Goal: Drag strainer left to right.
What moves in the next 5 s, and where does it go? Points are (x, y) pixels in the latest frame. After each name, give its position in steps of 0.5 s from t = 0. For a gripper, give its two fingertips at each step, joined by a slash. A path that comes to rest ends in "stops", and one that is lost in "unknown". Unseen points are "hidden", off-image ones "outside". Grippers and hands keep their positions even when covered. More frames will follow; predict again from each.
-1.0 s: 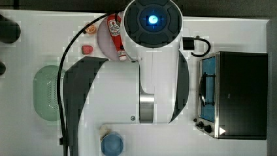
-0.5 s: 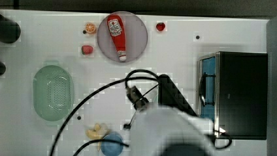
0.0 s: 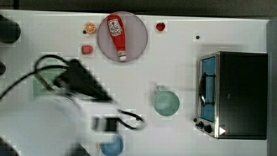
green oval strainer: (53, 93) (53, 93) (53, 93) (53, 93) (56, 94) (56, 96) (61, 92) (81, 89) (100, 88) (118, 89) (130, 90)
gripper: (101, 106)/(79, 80) (57, 109)/(44, 88) (49, 110)/(43, 89) (54, 102)/(53, 83) (75, 107)/(76, 90) (73, 106)/(73, 89) (78, 102)/(78, 85) (95, 97)/(98, 80) (114, 97)/(116, 80) (132, 97)/(133, 80) (145, 98)/(146, 80)

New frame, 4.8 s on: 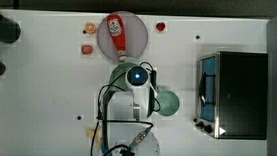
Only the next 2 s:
gripper: (140, 99)/(141, 82) (147, 94)/(145, 77) (136, 91)/(127, 74) (149, 66)/(131, 48) (178, 70)/(154, 48)

